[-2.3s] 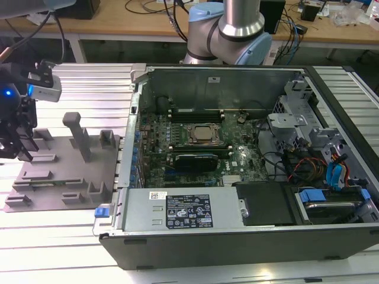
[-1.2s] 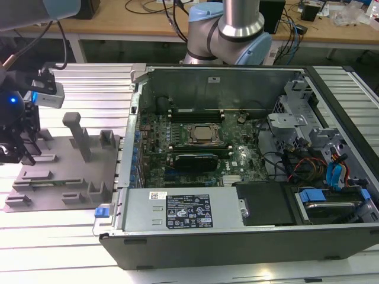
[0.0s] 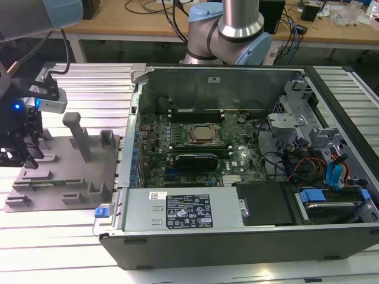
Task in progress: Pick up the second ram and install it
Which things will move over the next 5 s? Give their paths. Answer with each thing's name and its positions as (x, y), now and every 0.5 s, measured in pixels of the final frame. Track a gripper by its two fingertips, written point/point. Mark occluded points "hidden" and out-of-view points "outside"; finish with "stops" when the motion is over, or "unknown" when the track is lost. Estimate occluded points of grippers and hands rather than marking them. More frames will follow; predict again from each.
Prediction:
black robot gripper: (33, 168)/(40, 157) (35, 171)/(42, 160) (37, 173)/(44, 162) (38, 174)/(45, 163) (39, 175)/(46, 164) (40, 177)/(47, 166) (41, 178)/(48, 167) (42, 179)/(48, 168) (43, 181)/(49, 170) stops

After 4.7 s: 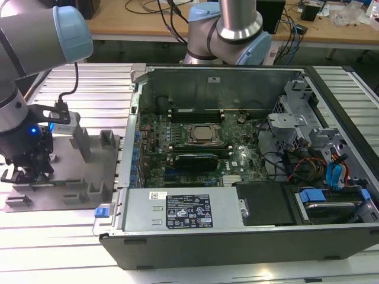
black robot gripper: (44, 182)/(50, 172) (44, 182)/(50, 172) (44, 181)/(50, 171) (42, 180)/(48, 170) (45, 184)/(51, 174) (47, 187)/(53, 176) (48, 187)/(53, 177) (50, 188)/(54, 177) (51, 188)/(55, 177) (52, 186)/(54, 180) (53, 185)/(54, 182)

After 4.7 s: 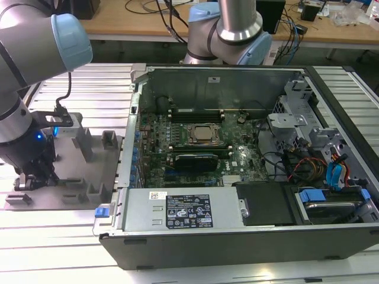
green RAM stick: (49, 183) (49, 183) (49, 183) (49, 183) (47, 181) (44, 178) (42, 176) (41, 174) (39, 172) (38, 170) (36, 167)
black robot gripper: (53, 185)/(54, 182) (53, 185)/(54, 182) (53, 185)/(54, 182) (53, 185)/(54, 182) (51, 182)/(52, 179) (49, 179)/(50, 176) (47, 177)/(48, 174) (45, 175)/(47, 172) (43, 173)/(45, 170) (41, 170)/(43, 167) (39, 168)/(41, 165)

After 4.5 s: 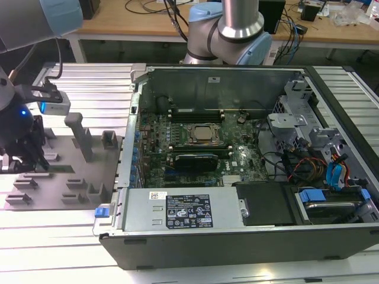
green RAM stick: (38, 170) (36, 167) (34, 164) (32, 161) (29, 159) (27, 155) (24, 151) (21, 148) (18, 143) (14, 137) (9, 132)
black robot gripper: (41, 170)/(43, 167) (39, 168)/(41, 165) (37, 165)/(39, 162) (35, 162)/(37, 159) (33, 160)/(35, 157) (30, 156)/(33, 153) (27, 153)/(30, 150) (24, 149)/(27, 146) (21, 144)/(23, 141) (17, 139)/(19, 136) (13, 133)/(15, 130)

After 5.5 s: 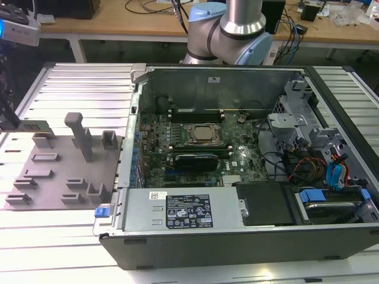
green RAM stick: (6, 127) (4, 123) (1, 120) (0, 116) (0, 111) (0, 107) (9, 105) (23, 105) (37, 105) (52, 105) (67, 104)
black robot gripper: (9, 128)/(11, 125) (6, 125)/(9, 122) (4, 121)/(6, 118) (2, 117)/(4, 114) (0, 114)/(1, 111) outside outside outside outside (59, 107)/(60, 104) (71, 107)/(73, 103)

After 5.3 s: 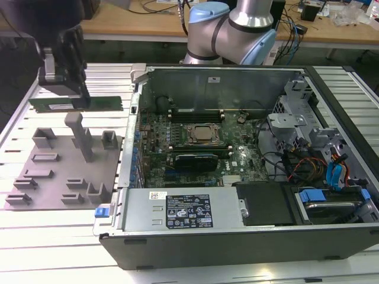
green RAM stick: (76, 104) (90, 104) (105, 103) (125, 102) (135, 102) (149, 102) (166, 102) (183, 102) (197, 102) (211, 102) (225, 102)
black robot gripper: (81, 106)/(82, 103) (95, 106)/(96, 103) (110, 105)/(111, 102) (130, 105)/(130, 101) (140, 105)/(141, 101) (155, 105)/(155, 101) (172, 104)/(172, 101) (189, 104)/(189, 101) (204, 104)/(204, 101) (218, 104)/(218, 101) (232, 104)/(232, 101)

